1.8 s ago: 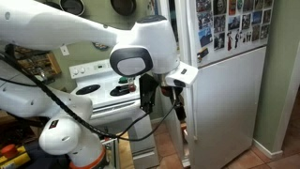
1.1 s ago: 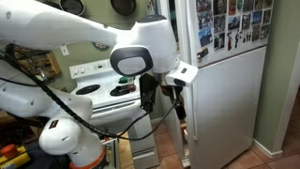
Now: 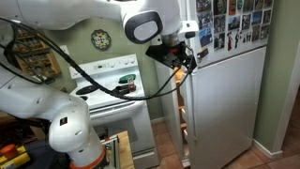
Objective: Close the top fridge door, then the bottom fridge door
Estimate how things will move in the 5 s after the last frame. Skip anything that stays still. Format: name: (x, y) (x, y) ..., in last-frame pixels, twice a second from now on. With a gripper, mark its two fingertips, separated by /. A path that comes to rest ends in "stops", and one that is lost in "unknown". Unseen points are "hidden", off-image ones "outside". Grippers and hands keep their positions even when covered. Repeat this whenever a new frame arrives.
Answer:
fridge door with photo magnets: (227, 29) (227, 29) (227, 29) (227, 29) (226, 29) (224, 29) (219, 28) (217, 28) stops
gripper: (191, 73)/(176, 66) (192, 63)/(176, 57) (194, 54)/(177, 49) (197, 50)/(180, 46) (196, 50)/(180, 46) (190, 47)/(174, 43) (182, 47)/(167, 43) (183, 46)/(168, 42) (183, 46)/(168, 42) (196, 61)/(180, 56) (197, 75)/(182, 69)

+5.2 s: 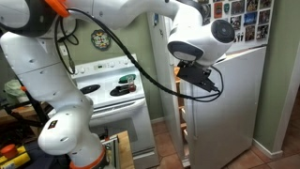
plain white fridge door: (223, 111) (223, 111) (223, 111) (221, 110) (218, 108) stops
gripper: (197, 78)/(182, 71) (196, 79)/(182, 72) (195, 79)/(182, 71) (192, 77)/(179, 69) (181, 72)/(170, 63) (180, 72)/(170, 62) (183, 71)/(172, 61) (186, 73)/(175, 63) (179, 75)/(167, 67) (178, 80)/(166, 77) (185, 78)/(173, 77)

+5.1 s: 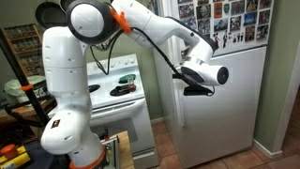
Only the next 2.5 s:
gripper: (185, 77)/(173, 77) (185, 74)/(173, 75) (185, 72)/(173, 73) (184, 71)/(173, 73) (187, 72)/(175, 72) (197, 71)/(184, 68)

